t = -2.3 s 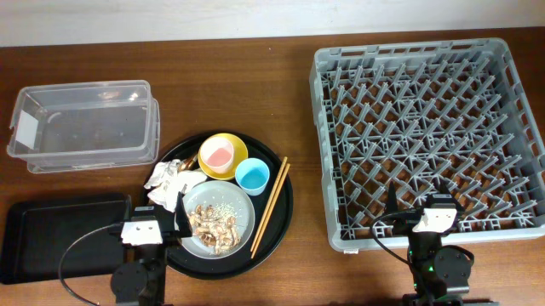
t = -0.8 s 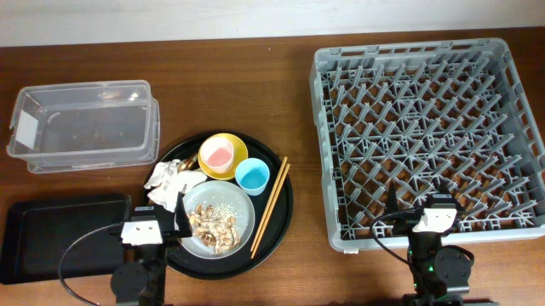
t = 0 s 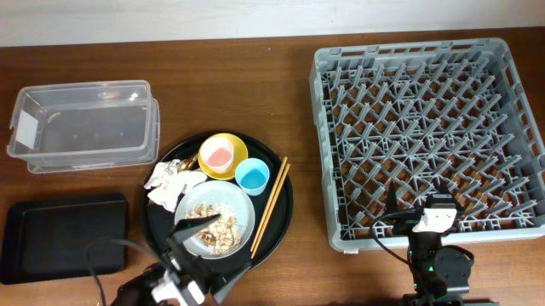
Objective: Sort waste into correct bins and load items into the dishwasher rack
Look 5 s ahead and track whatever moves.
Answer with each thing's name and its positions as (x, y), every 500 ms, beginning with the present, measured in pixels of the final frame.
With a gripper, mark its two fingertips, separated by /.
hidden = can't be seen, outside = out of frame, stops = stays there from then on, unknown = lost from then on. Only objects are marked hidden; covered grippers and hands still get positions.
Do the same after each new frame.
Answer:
small crumpled white napkin: (163, 173) hidden hidden hidden hidden (161, 174) (159, 169) (156, 163) (112, 129) hidden (97, 129)
robot's left gripper: (219, 214)/(248, 260) (159, 155)/(208, 180) (162, 155)/(205, 164) (151, 182)/(170, 176) (170, 173)/(183, 169) (170, 174)/(183, 170) (173, 175)/(173, 175) (160, 158)/(160, 158) (62, 79)/(63, 78) (132, 158)/(155, 146) (171, 185)/(195, 180)

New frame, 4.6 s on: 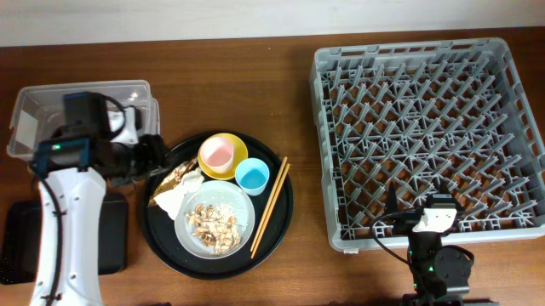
large crumpled white napkin: (179, 193) (179, 193) (180, 194) (128, 126) (106, 109) (118, 132) (117, 132) (117, 132) hidden (117, 132) (117, 132)
gold foil wrapper: (173, 180) (173, 180) (173, 180) (172, 182) (172, 183) (172, 183) (172, 183) (174, 189) (161, 166) (115, 128) (105, 122)
robot's left gripper: (152, 167)/(175, 157) (167, 188)/(194, 183) (177, 190)/(191, 188) (164, 146)/(164, 146) (73, 127)/(98, 106) (167, 165)/(192, 160) (165, 172)/(190, 171) (169, 166)/(190, 168) (166, 142)/(166, 142) (56, 97)/(90, 71) (131, 174)/(169, 154)

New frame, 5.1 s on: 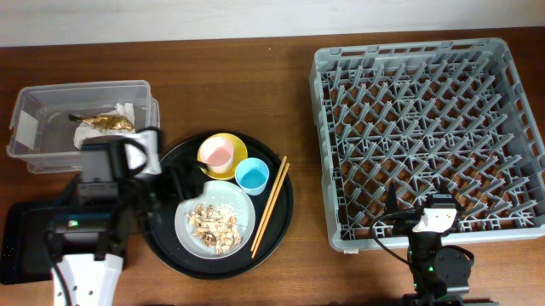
blue cup: (252, 176) (252, 176) (252, 176) (252, 176) (252, 176) (252, 176) (252, 176) (282, 148) (356, 79) (365, 95) (367, 113)
robot's left gripper: (164, 178)/(203, 166) (110, 198)/(152, 172) (99, 205)/(140, 176) stops
robot's right gripper: (393, 184)/(439, 184) (393, 184)/(439, 184) (362, 195)/(399, 183) (412, 186)/(398, 180) (281, 146)/(327, 138) (236, 179)/(257, 169) (230, 186)/(245, 177) (244, 186)/(244, 186) (359, 72)/(359, 72) (367, 83)/(367, 83) (376, 99)/(376, 100)

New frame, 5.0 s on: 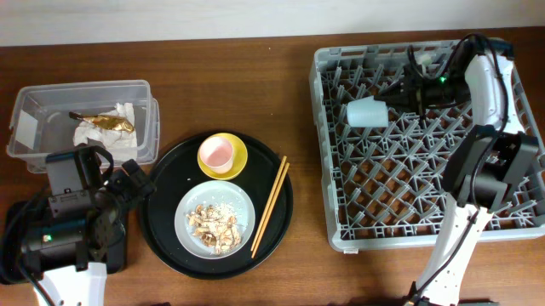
blue cup: (367, 113) (388, 132) (393, 136) stops
pink cup: (217, 155) (217, 155) (217, 155) (217, 155) hidden hidden hidden (376, 90) (382, 94) stops
robot's right gripper: (376, 99)/(376, 100) (411, 103)/(413, 111) (289, 98)/(309, 95) (191, 171)/(208, 157) (204, 170)/(208, 166) (284, 65)/(284, 65) (370, 70)/(370, 70) (399, 87)/(402, 92) (388, 55)/(388, 55) (379, 87)/(379, 87) (374, 82)/(375, 82)

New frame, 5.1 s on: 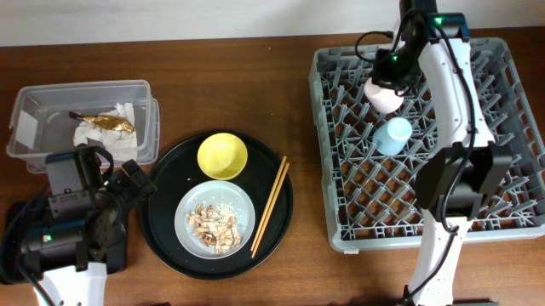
yellow bowl: (222, 156) (222, 156) (222, 156) (222, 156) (222, 156) (222, 156) (260, 142) (353, 105) (384, 133) (400, 178) (411, 182)
robot's right gripper: (383, 86)/(383, 86) (399, 54)/(399, 54) (404, 97)/(404, 97) (219, 104)/(249, 95) (193, 171)/(208, 163) (198, 176)/(211, 169) (203, 174)/(209, 171) (279, 95)/(280, 95) (391, 133)/(391, 133) (408, 170)/(408, 170) (459, 136)/(461, 145)

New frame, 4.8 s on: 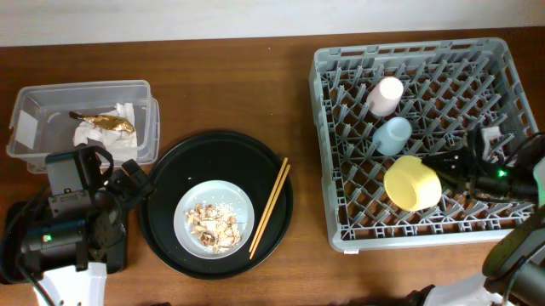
robot's left gripper: (99, 204)/(140, 174) (99, 204)/(140, 174) (99, 204)/(140, 174) (99, 204)/(140, 174) (99, 204)/(140, 174) (153, 193)/(185, 169) (228, 201)/(271, 208) (271, 205)/(286, 211) (279, 203)/(292, 209) (276, 197)/(288, 202) (276, 199)/(284, 203)
robot's right gripper: (425, 160)/(425, 164) (442, 151)/(442, 151) (427, 176)/(427, 176) (390, 153)/(403, 160) (484, 138)/(512, 173) (489, 140)/(516, 175) stops

